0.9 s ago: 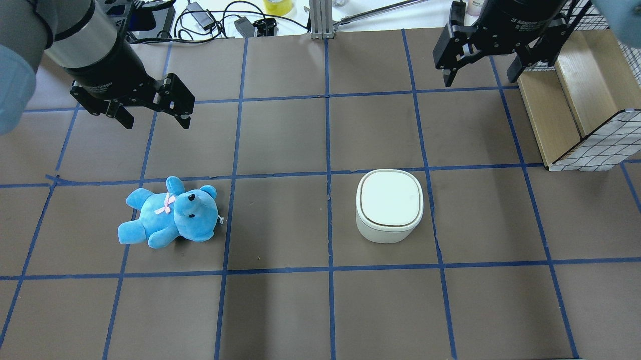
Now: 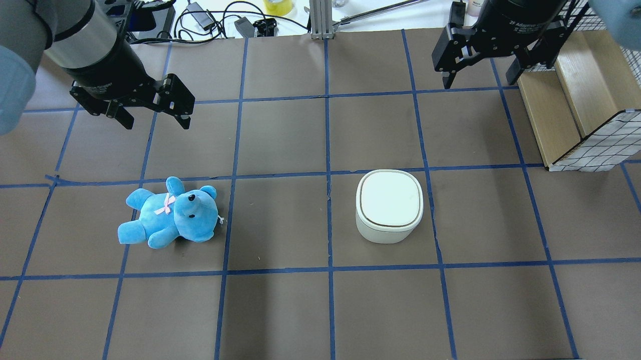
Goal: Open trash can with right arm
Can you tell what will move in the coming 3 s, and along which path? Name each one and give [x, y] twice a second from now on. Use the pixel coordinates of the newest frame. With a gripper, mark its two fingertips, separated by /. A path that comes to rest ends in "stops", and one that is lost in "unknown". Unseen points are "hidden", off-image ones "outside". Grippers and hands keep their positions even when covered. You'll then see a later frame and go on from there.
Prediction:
robot's right gripper: [448, 84]/[507, 81] [425, 106]/[479, 105] [398, 167]/[414, 167] [399, 192]/[399, 192] [399, 199]/[399, 199] [388, 160]/[412, 160] [412, 92]/[467, 91]

